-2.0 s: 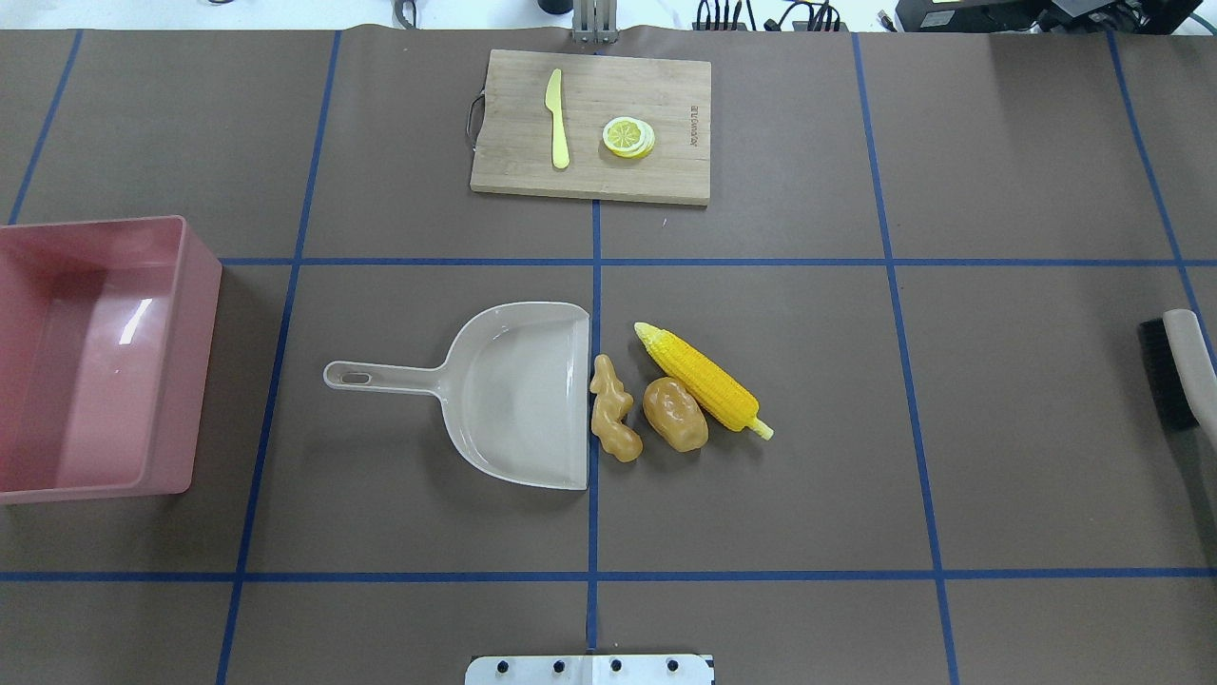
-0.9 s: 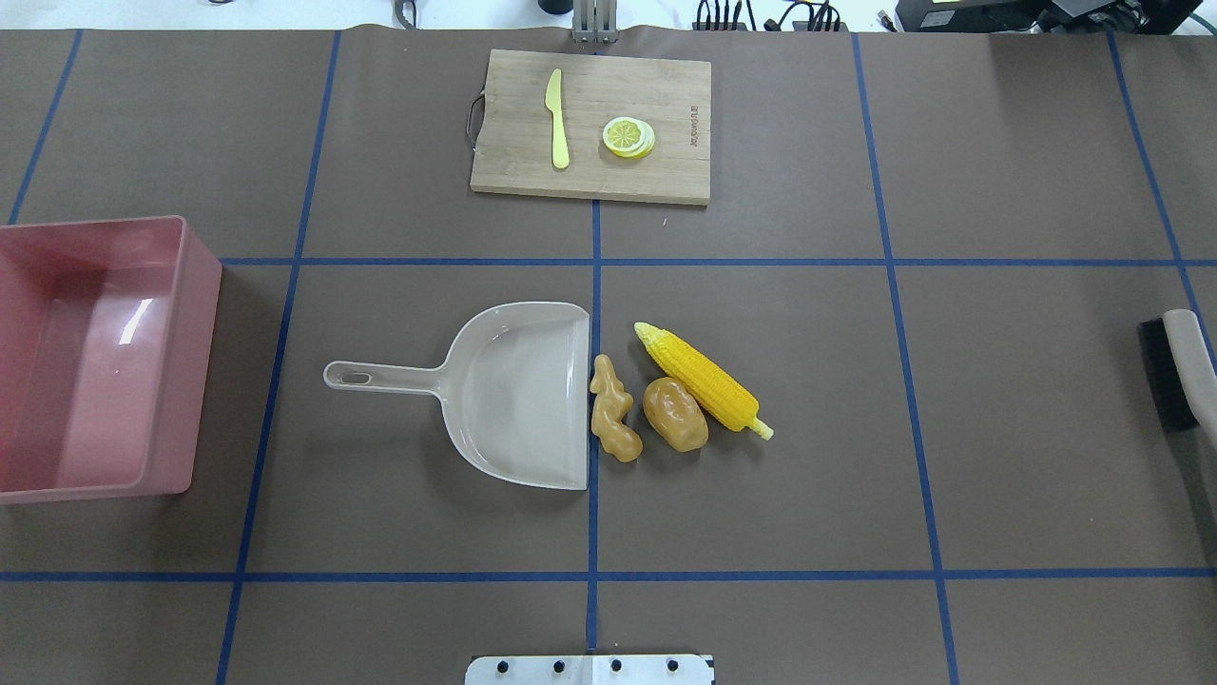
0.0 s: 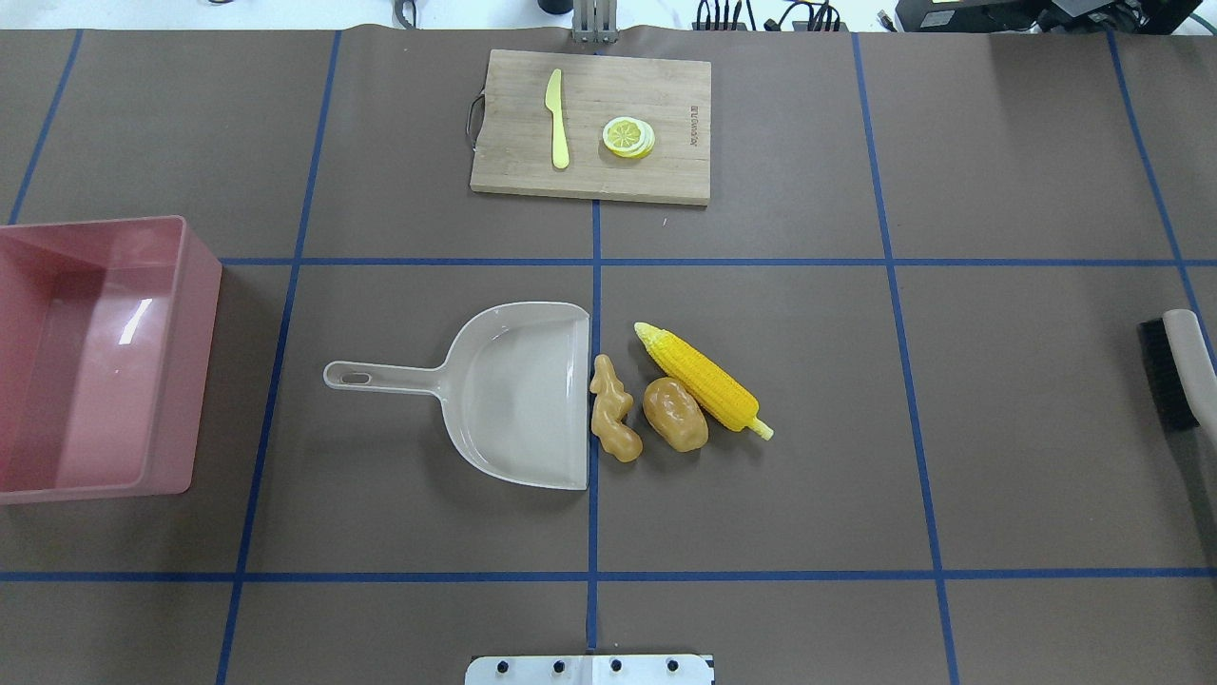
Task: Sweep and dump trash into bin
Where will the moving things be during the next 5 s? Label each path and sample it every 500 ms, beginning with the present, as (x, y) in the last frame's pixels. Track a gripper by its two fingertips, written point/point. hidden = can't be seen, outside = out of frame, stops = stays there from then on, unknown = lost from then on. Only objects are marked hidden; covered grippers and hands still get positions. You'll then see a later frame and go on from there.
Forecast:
white hand brush with black bristles: (1194, 396) (1194, 396) (1194, 396) (1194, 396) (1194, 396) (1194, 396) (1194, 396) (1194, 396) (1188, 396) (1150, 397) (1059, 403)
robot's left gripper: outside outside (138, 189)/(174, 239) (301, 219)/(318, 284) (375, 220)/(384, 296) (405, 233)/(406, 314) (391, 260)/(388, 337) (422, 302)/(421, 373) (425, 330)/(422, 400) (430, 348)/(428, 417) (442, 365)/(441, 435)
robot's right gripper: outside outside outside outside outside outside outside (1212, 500)/outside outside (1206, 503)/outside (1142, 499)/(1165, 497)

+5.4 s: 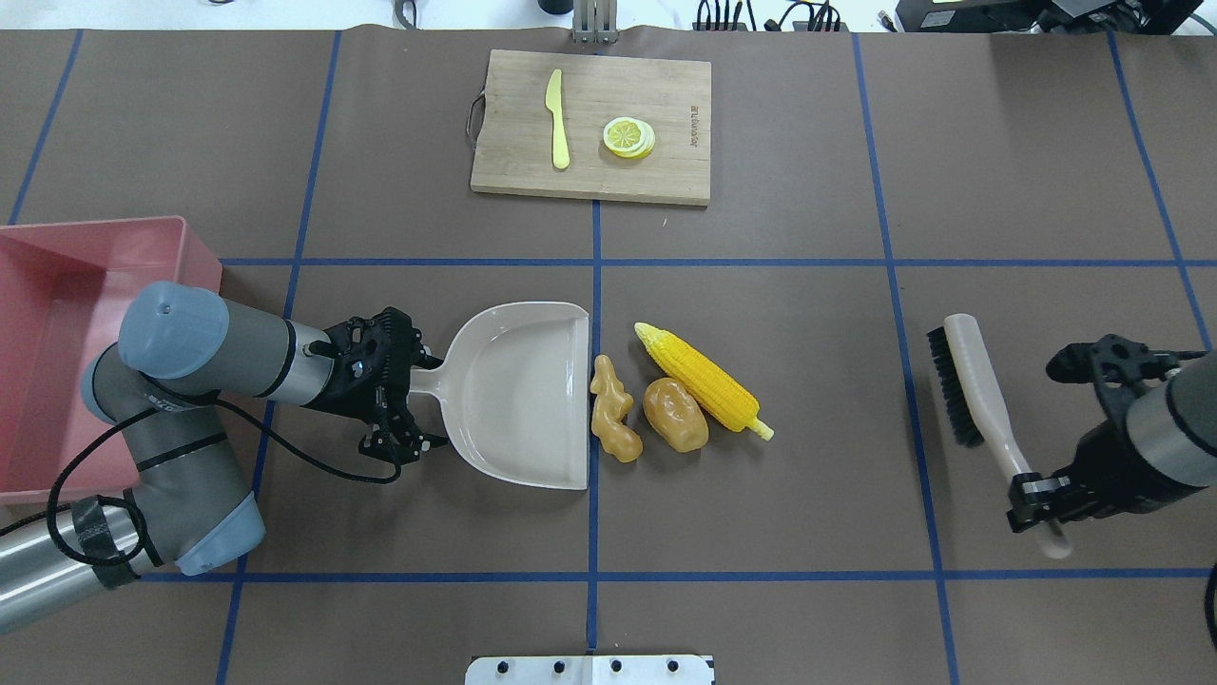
white hand brush with black bristles: (981, 407) (862, 412) (817, 415) (794, 413) (759, 418) (704, 427) (663, 438) (636, 444) (604, 441) (570, 437) (543, 419)
yellow corn cob: (702, 379) (702, 379) (702, 379) (702, 379) (693, 370) (656, 367) (623, 367) (609, 370) (596, 365) (586, 365) hidden
brown potato: (675, 413) (675, 413) (675, 413) (675, 413) (675, 413) (625, 437) (608, 447) (598, 453) (576, 455) (547, 453) (530, 457)
tan ginger root: (612, 409) (612, 409) (612, 409) (612, 409) (612, 409) (584, 407) (544, 405) (543, 405) (541, 405) (536, 405) (530, 400)
robot's right gripper: (1010, 524)/(1033, 523) (871, 531)/(895, 528) (836, 530)/(860, 527) (802, 524)/(826, 522) (765, 525)/(788, 523) (697, 536)/(720, 535) (651, 552)/(676, 552) (615, 558)/(639, 559) (580, 555)/(605, 557) (539, 550)/(564, 553) (494, 535)/(520, 540)

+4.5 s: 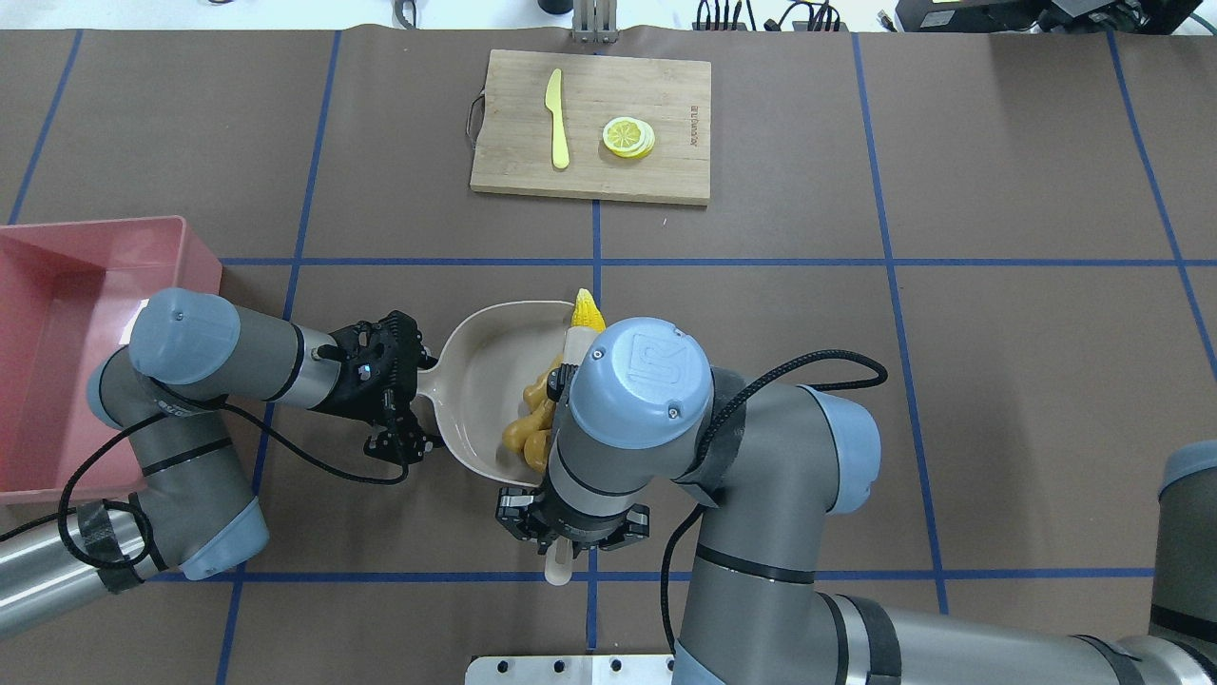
white hand brush with black bristles: (572, 438) (543, 421) (562, 382) (702, 344) (788, 334) (789, 354) (751, 368) (712, 382) (682, 390) (652, 392) (610, 395)
yellow corn cob: (586, 365) hidden hidden hidden (723, 357) (704, 359) (665, 363) (627, 366) (609, 367) (604, 369) (585, 366)
robot's right gripper: (541, 551)/(566, 554) (496, 536)/(522, 541) (516, 492)/(542, 499) (679, 438)/(704, 442) (828, 442)/(851, 439) (801, 462)/(823, 457) (755, 489)/(777, 484) (724, 496)/(746, 491) (698, 499)/(720, 495) (660, 503)/(682, 500) (607, 506)/(630, 503)

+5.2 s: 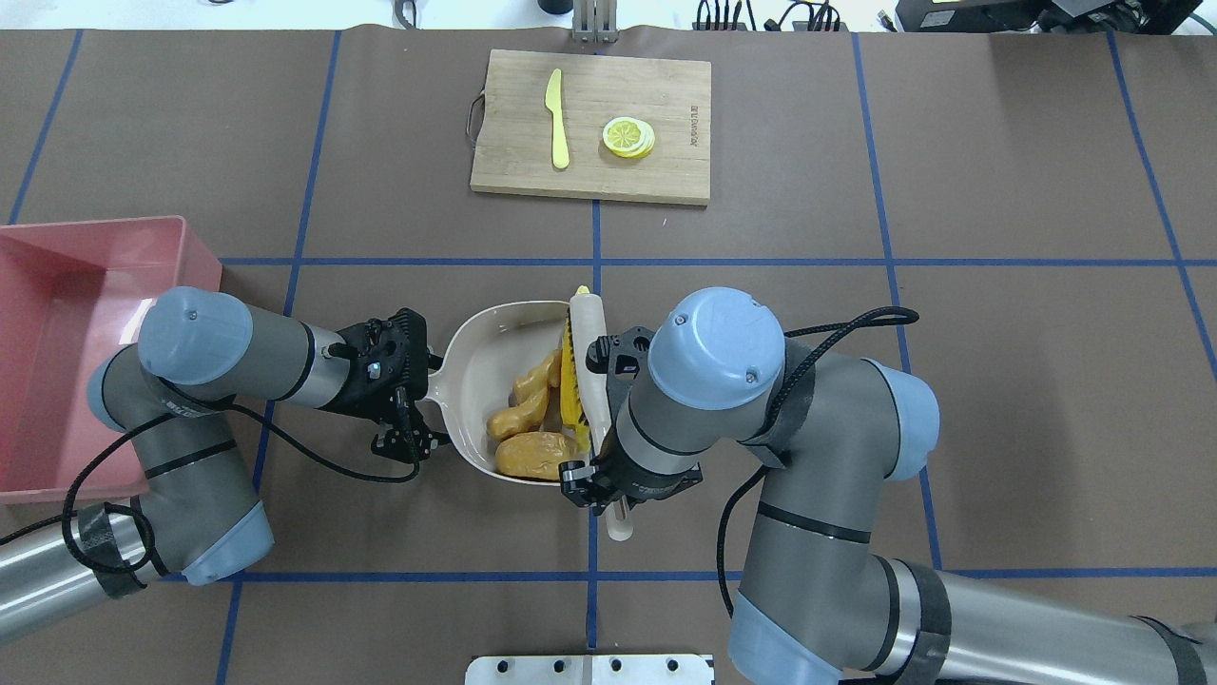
white hand brush with black bristles: (597, 396) (575, 404) (553, 412) (520, 401) (525, 382) (593, 363) (746, 293) (903, 271) (1057, 267) (1133, 283) (1155, 309)
brown potato: (534, 455) (526, 453) (517, 451) (501, 442) (496, 440) (496, 440) (501, 441) stops
tan ginger root: (529, 398) (523, 397) (518, 396) (508, 384) (506, 380) (508, 379) (511, 379) stops
robot's left gripper: (448, 370)/(451, 439) (448, 370)/(450, 439) (448, 371)/(450, 439) (448, 371)/(450, 439) (447, 371)/(449, 439) (447, 371)/(449, 439) (451, 378)/(453, 432) (455, 393)/(456, 419) (457, 399)/(457, 413) stops
robot's right gripper: (594, 511)/(617, 509) (556, 523)/(580, 521) (543, 528)/(567, 526) (506, 517)/(531, 515) (503, 503)/(529, 502) (571, 485)/(597, 485) (749, 410)/(773, 408) (941, 358)/(965, 357) (1088, 374)/(1111, 373) (1160, 396)/(1182, 394) (1185, 420)/(1206, 420)

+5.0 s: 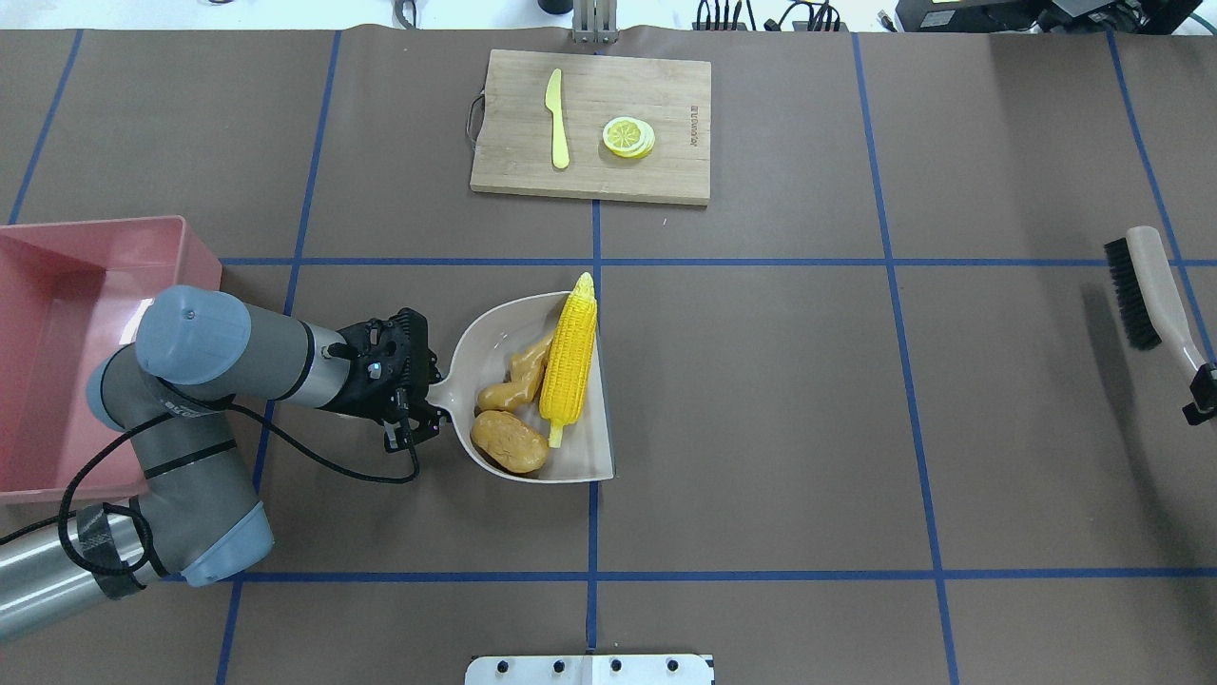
white dustpan: (512, 386) (499, 377) (402, 335) (237, 285) (93, 297) (38, 318) (1, 331) (2, 317) (0, 304) hidden hidden
white hand brush with black bristles: (1156, 310) (1175, 338) (1179, 349) (1176, 359) (1173, 364) stops
yellow corn cob: (571, 356) (560, 344) (467, 297) (305, 262) (158, 280) (65, 317) (0, 338) (3, 289) (35, 257) (106, 303) (160, 339)
brown potato: (510, 440) (497, 434) (407, 399) (255, 357) (125, 369) hidden hidden hidden hidden hidden (114, 304)
tan ginger root: (519, 375) (509, 364) (409, 323) (241, 282) (106, 299) hidden hidden hidden hidden hidden (150, 266)
robot's left gripper: (459, 404)/(459, 405) (449, 396)/(449, 397) (350, 361)/(350, 362) (190, 320)/(191, 321) (11, 357)/(12, 359) outside outside outside outside outside outside
robot's right gripper: (1185, 421)/(1207, 421) (1207, 453)/outside (1212, 463)/outside (1210, 472)/outside (1208, 474)/outside (1197, 473)/outside (1184, 432)/outside outside outside outside outside

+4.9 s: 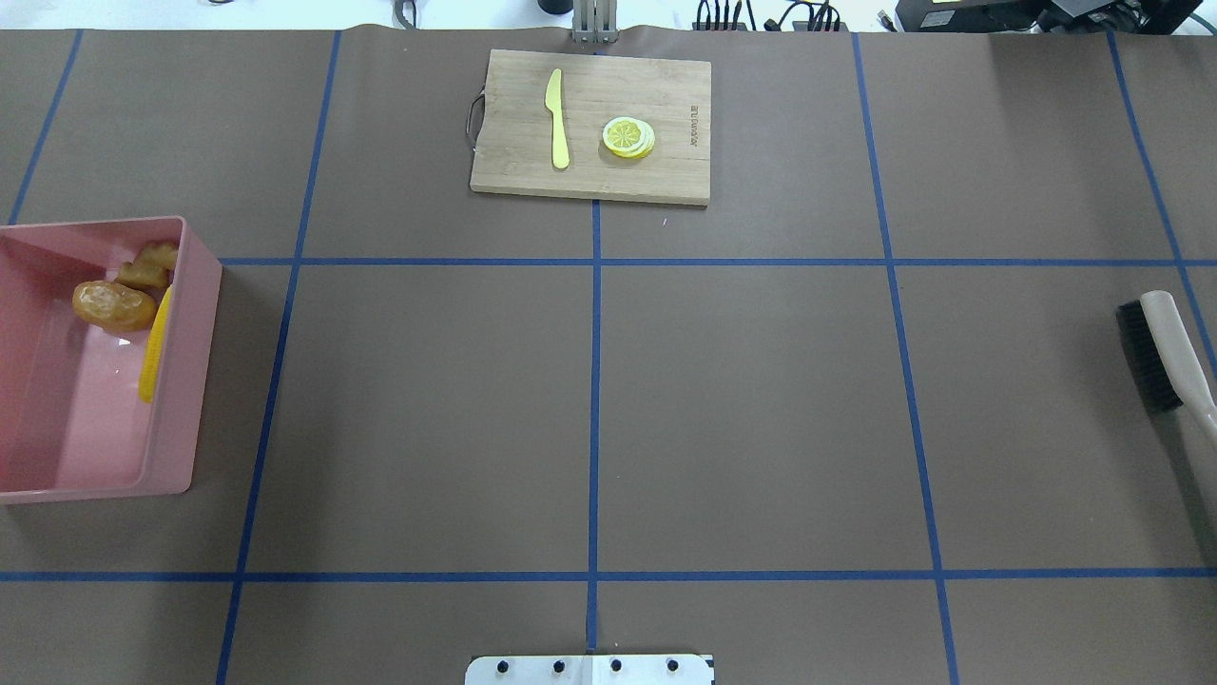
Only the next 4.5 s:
white dustpan: hidden (4, 243) (37, 230) (173, 282) (310, 334) (421, 365) (471, 365) (476, 364) stops
robot's left gripper: outside outside outside (107, 279)/(107, 281) (264, 340)/(265, 342) (373, 376)/(373, 377) (422, 368)/(422, 369) (436, 361)/(435, 362) stops
robot's right gripper: outside outside outside outside outside (1213, 247)/outside stops

